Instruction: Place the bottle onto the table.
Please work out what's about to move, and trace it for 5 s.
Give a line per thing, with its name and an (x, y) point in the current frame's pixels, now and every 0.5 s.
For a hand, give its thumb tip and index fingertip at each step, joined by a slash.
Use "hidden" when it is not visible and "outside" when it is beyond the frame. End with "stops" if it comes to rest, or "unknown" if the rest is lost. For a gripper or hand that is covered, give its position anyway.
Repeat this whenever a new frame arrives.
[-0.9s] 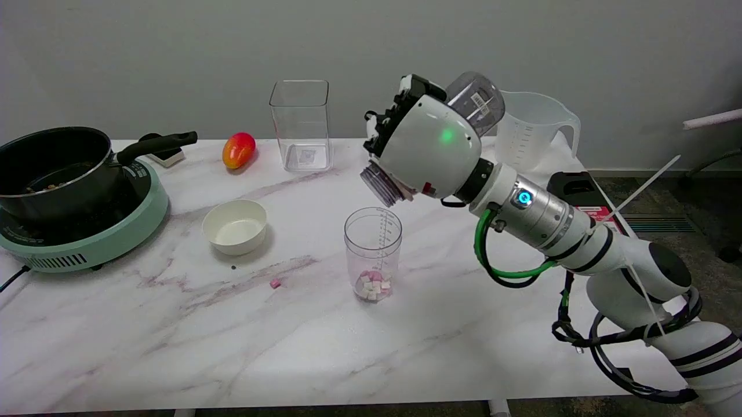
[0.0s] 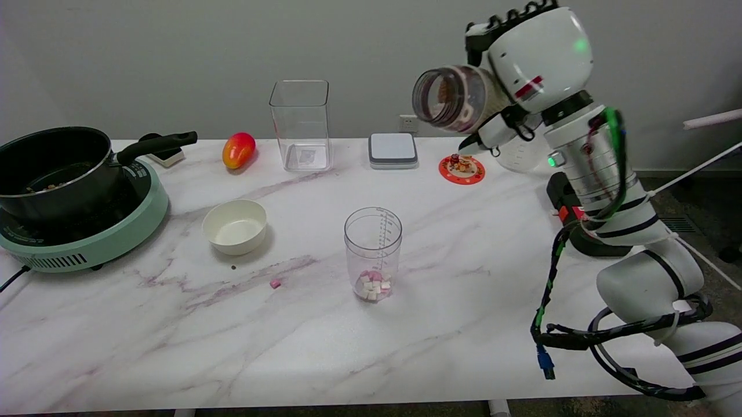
transparent bottle with beige sleeve: (474, 96) (512, 94) (505, 104) (481, 116) (454, 131) (430, 146) (415, 162) (414, 170) (412, 172) (409, 170) (407, 169)
white five-fingered robot hand: (461, 148)/(464, 70) (486, 130)/(508, 64) (484, 126)/(508, 74) (468, 130)/(488, 90) (442, 143)/(459, 107) (416, 160)/(433, 121) (399, 178)/(414, 135) (396, 186)/(410, 141) stops

